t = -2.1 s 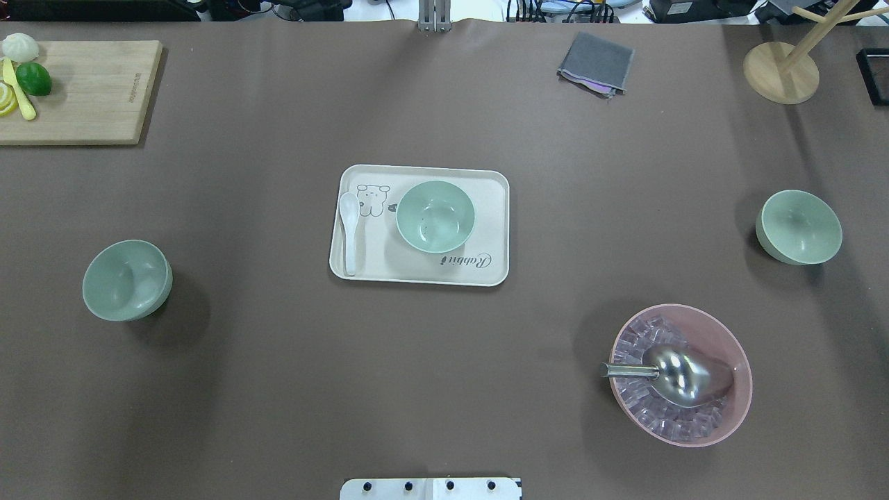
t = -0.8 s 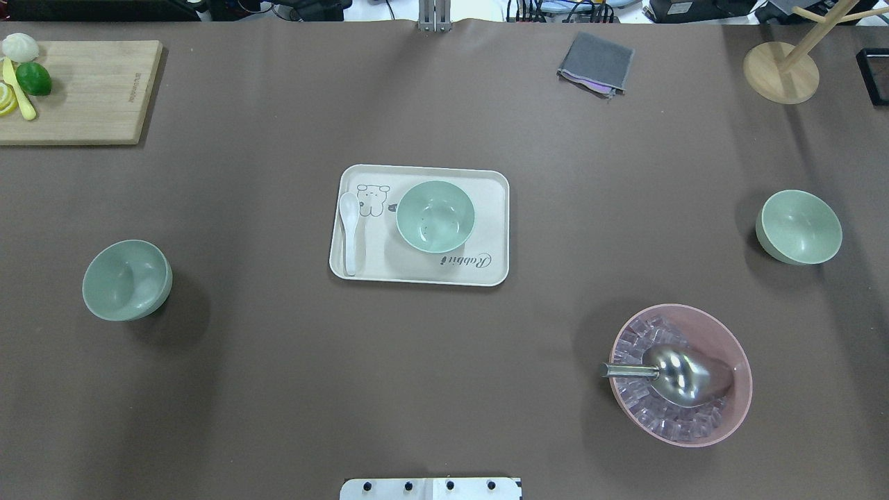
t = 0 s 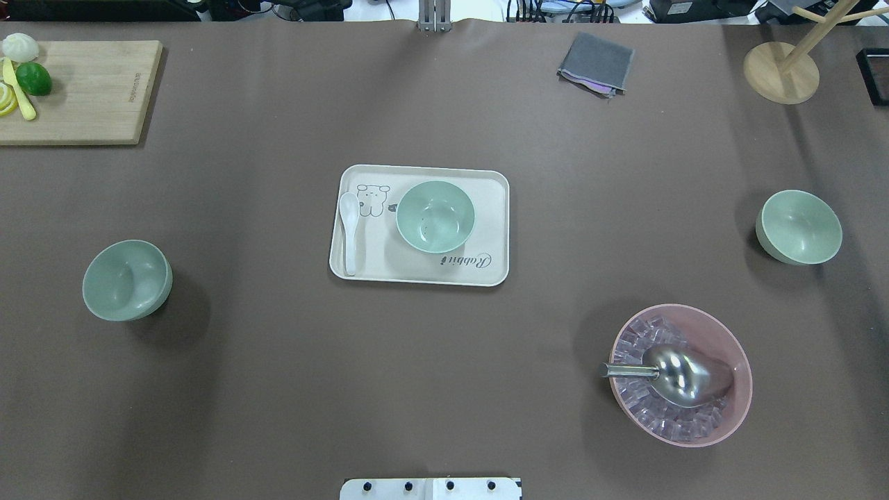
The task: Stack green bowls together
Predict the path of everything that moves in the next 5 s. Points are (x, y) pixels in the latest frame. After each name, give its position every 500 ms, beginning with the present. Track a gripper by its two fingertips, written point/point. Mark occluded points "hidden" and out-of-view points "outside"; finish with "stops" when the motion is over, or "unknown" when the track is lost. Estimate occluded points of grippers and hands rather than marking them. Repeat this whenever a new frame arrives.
green bowl: (799, 228) (799, 228) (799, 228) (799, 228) (799, 228) (791, 224) (689, 206) (552, 184) (449, 192) (435, 202) (434, 206)
robot's left gripper: outside outside outside outside outside outside outside outside outside/(26, 253) outside/(31, 253) (8, 259)/(58, 256)
robot's right gripper: outside outside (843, 221)/(885, 215) (825, 234)/(863, 228) (819, 232)/(847, 227) (818, 229)/(821, 228) (764, 198)/(766, 198) (591, 195)/(593, 196) (484, 211)/(486, 212) (471, 219)/(473, 220) (466, 217)/(476, 221)

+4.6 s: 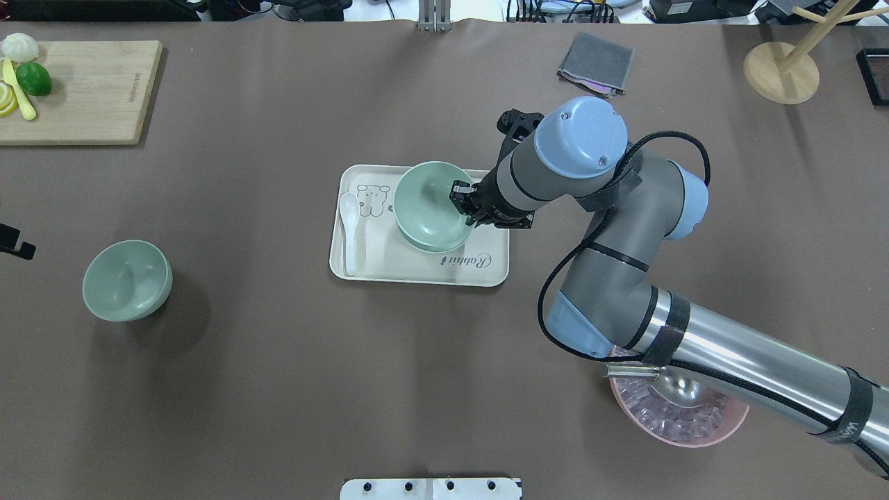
green bowl: (126, 281) (126, 281) (126, 281) (126, 281) (166, 272) (282, 228) (384, 191) (411, 199) (438, 206) stops
robot's left gripper: outside/(32, 254) (20, 262)/(70, 259) (55, 273)/(105, 269) (83, 281)/(127, 279) (128, 272)/(136, 272) (236, 235)/(238, 235) (354, 204)/(357, 203) (391, 200)/(394, 199) (398, 210)/(404, 208) (382, 212)/(424, 198) (312, 211)/(365, 197)
robot's right gripper: (471, 219)/(473, 220) (459, 213)/(480, 223) (465, 179)/(511, 205) (494, 177)/(541, 204) (510, 179)/(557, 205) (577, 181)/(625, 202) (658, 187)/(707, 199) (700, 206)/(750, 214) (707, 210)/(757, 218) (707, 210)/(757, 218) (739, 210)/(789, 215)

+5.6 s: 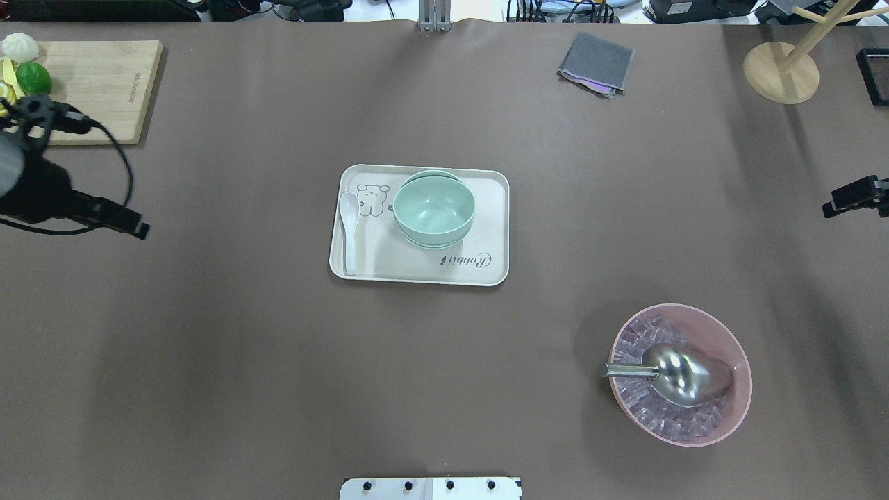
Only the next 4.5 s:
robot's left gripper: (92, 220)/(142, 232) outside outside outside outside outside outside outside outside outside
robot's right gripper: (828, 212)/(879, 211) outside outside outside outside outside outside outside outside outside

